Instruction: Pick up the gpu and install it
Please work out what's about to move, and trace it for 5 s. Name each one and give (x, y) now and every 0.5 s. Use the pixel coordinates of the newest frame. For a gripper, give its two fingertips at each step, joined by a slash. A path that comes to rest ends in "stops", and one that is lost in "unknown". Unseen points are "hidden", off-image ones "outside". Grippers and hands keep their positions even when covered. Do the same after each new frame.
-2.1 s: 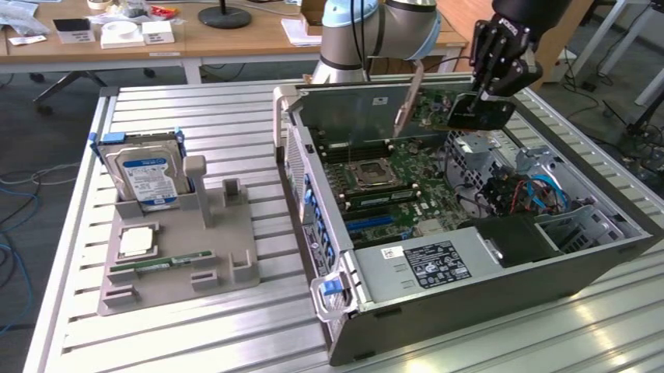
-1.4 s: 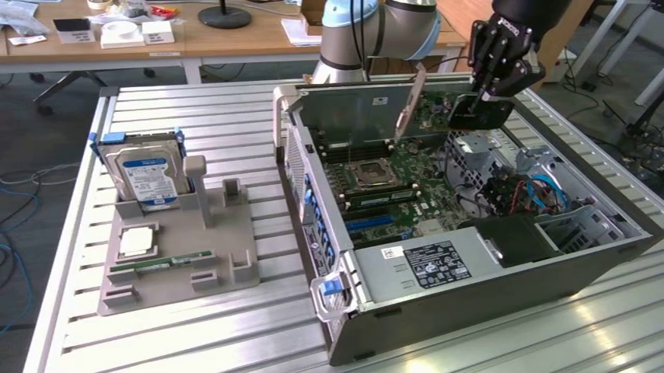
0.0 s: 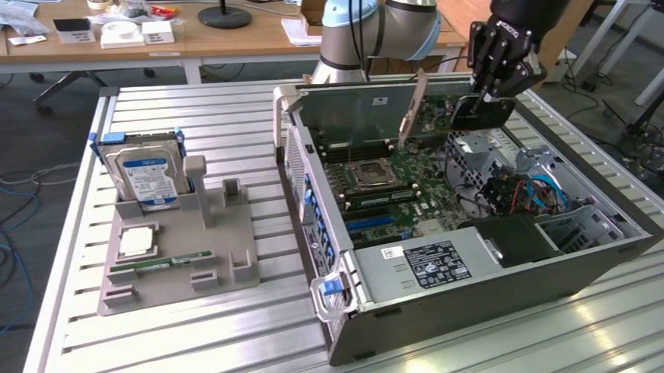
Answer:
graphics card: (458, 111) (458, 112) (457, 113) (456, 115) (456, 116) (455, 116) (455, 117) (454, 117) (454, 118) (450, 121) (447, 125)
black robot gripper: (481, 111)/(477, 105) (481, 112)/(477, 105) (481, 113)/(476, 106) (479, 114)/(475, 108) (479, 115)/(475, 108) (478, 115)/(474, 109) (478, 116)/(474, 110) (478, 116)/(474, 110) (477, 117)/(472, 110) (473, 119)/(469, 113) (470, 123)/(466, 117)

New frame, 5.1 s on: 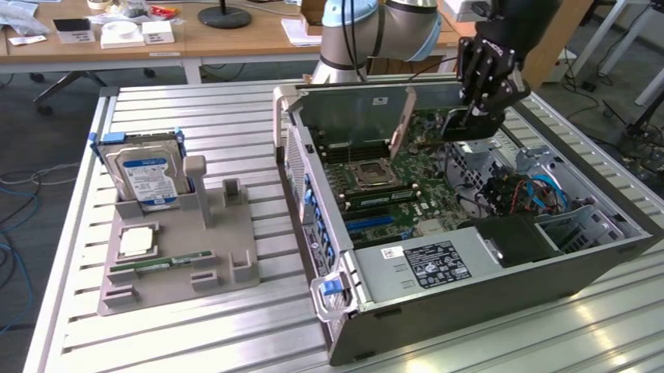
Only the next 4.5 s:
graphics card: (446, 125) (442, 129) (438, 132) (434, 136) (430, 138) (425, 140) (423, 141) stops
black robot gripper: (470, 124)/(466, 118) (465, 127)/(461, 121) (460, 130)/(457, 124) (456, 134)/(453, 127) (452, 136)/(449, 130) (448, 140)/(445, 133) (446, 141)/(443, 135) stops

